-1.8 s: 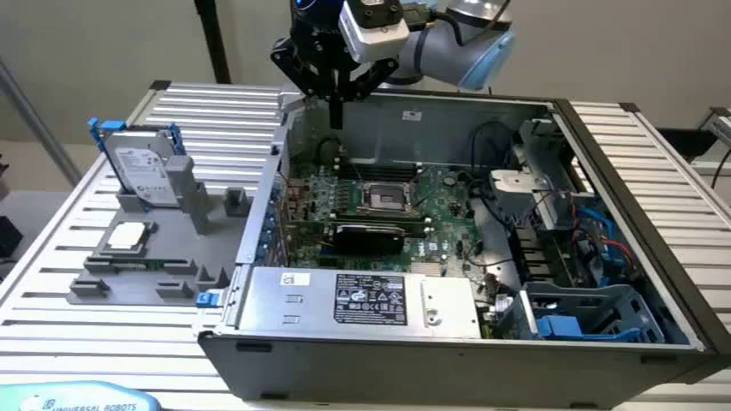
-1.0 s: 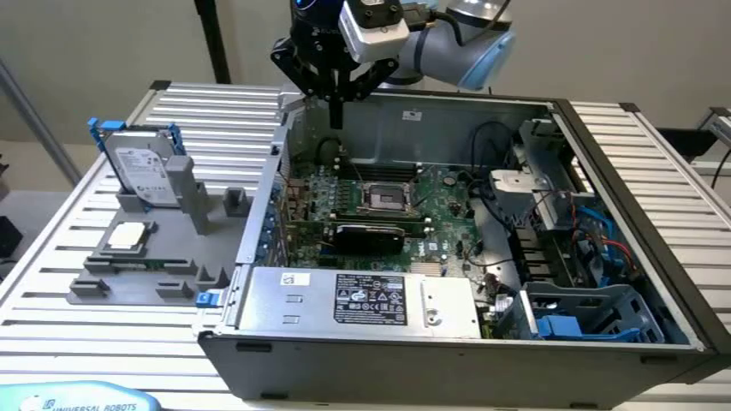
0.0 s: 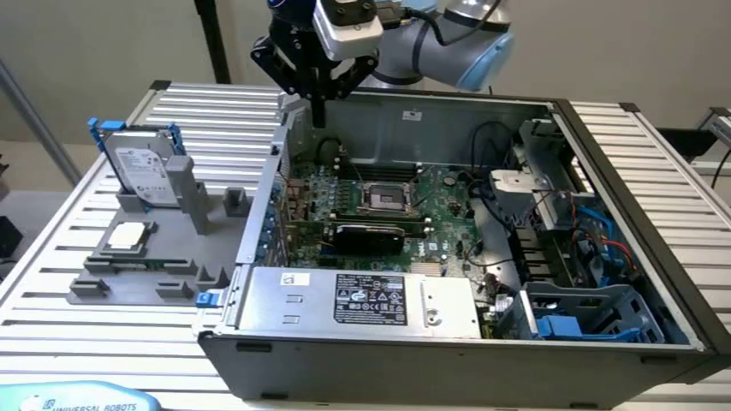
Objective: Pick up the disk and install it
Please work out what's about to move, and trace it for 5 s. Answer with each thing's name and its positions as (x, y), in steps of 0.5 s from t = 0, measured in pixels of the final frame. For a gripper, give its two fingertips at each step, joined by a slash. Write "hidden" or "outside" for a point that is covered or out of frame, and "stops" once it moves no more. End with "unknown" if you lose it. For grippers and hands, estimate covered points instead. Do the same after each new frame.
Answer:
gripper: (321, 125)/(321, 125) (302, 122)/(302, 122) (284, 118)/(283, 118) (265, 114)/(265, 114) (248, 110)/(247, 110) (230, 107)/(229, 106) (212, 104)/(212, 104) (195, 103)/(194, 103) (179, 104)/(178, 104) (162, 104)/(162, 104) (146, 103)/(146, 103)

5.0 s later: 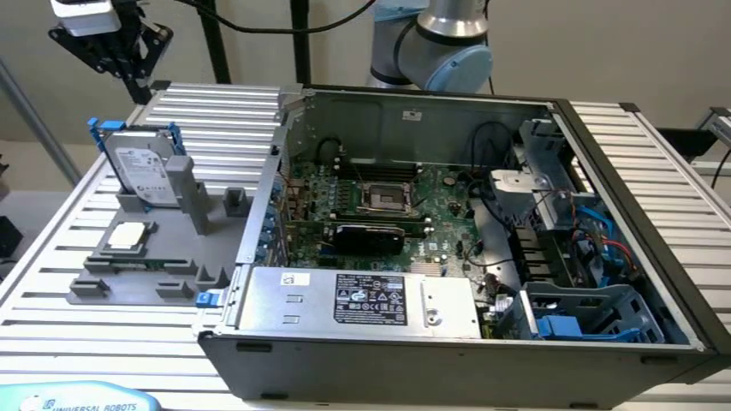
gripper: (146, 103)/(146, 103) (130, 101)/(129, 101) (114, 100)/(113, 100) (104, 99)/(104, 99) stops

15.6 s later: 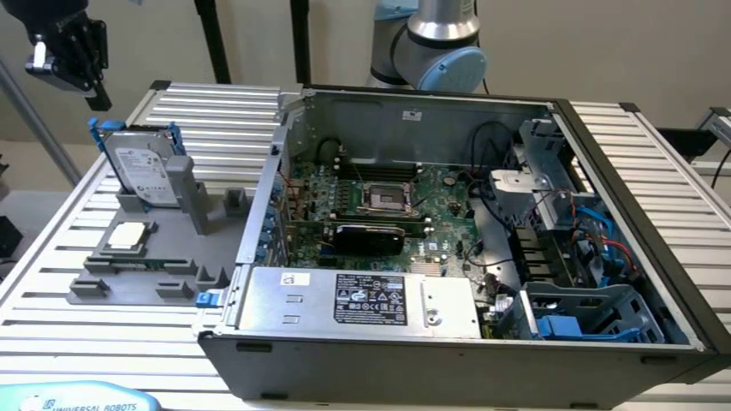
gripper: (104, 110)/(104, 110) (104, 110)/(104, 110) (106, 108)/(102, 112) (109, 103)/(98, 117) (111, 98)/(95, 120) (113, 101)/(97, 123) (116, 107)/(100, 129) (119, 113)/(104, 134) (122, 118)/(107, 140) (125, 123)/(110, 145) (128, 129)/(113, 150)

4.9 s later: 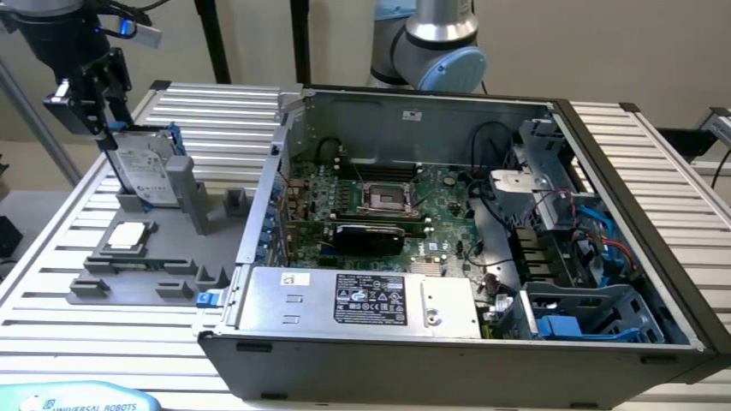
gripper: (127, 127)/(112, 149) (130, 132)/(116, 154) (132, 136)/(117, 158) (131, 137)/(117, 160) stops

